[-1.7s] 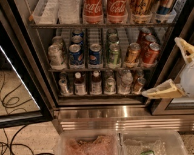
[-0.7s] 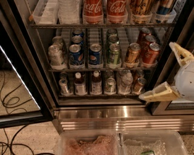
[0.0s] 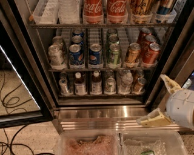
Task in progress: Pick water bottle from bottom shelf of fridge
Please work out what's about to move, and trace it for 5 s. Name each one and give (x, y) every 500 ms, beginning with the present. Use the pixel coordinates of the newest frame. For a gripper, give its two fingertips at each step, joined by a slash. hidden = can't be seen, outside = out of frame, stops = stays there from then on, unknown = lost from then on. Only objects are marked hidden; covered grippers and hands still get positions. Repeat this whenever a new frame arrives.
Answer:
robot gripper: (161, 75)/(136, 121) (156, 82)/(132, 127) (149, 91)/(126, 134) (143, 101)/(120, 141) (142, 110)/(117, 145) (145, 108)/(119, 142) (144, 105)/(120, 138) (143, 101)/(119, 132) (142, 100)/(119, 129) (142, 98)/(118, 126) (140, 96)/(117, 123)

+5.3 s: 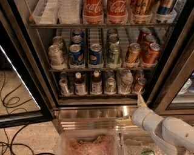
robot gripper: (139, 94)/(116, 120) (136, 92)/(115, 117) (135, 92)/(114, 117) (134, 87)/(114, 113) (133, 84)/(115, 111) (133, 82)/(115, 108) (133, 81)/(115, 107) (133, 79)/(116, 105) (133, 77)/(116, 103) (133, 77)/(117, 103) (134, 74)/(117, 100)

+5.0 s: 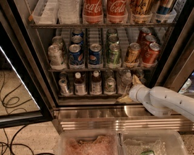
robot gripper: (134, 74)/(117, 100) (133, 72)/(116, 98) (133, 72)/(116, 97) (131, 73)/(118, 91) (130, 74)/(119, 88) (128, 75)/(118, 88) (128, 75)/(118, 88) (130, 75)/(120, 87) (133, 74)/(125, 87) (133, 72)/(125, 86) (133, 71)/(124, 86)

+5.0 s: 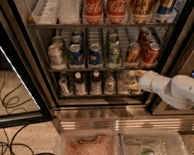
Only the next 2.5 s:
clear water bottle: (128, 80) (127, 82) (126, 92) (124, 108) (120, 122) (120, 126)
robot gripper: (133, 71)/(124, 86) (133, 74)/(124, 89) (132, 83)/(123, 99) (130, 98)/(120, 115) (127, 113)/(116, 130) (127, 117)/(115, 133)

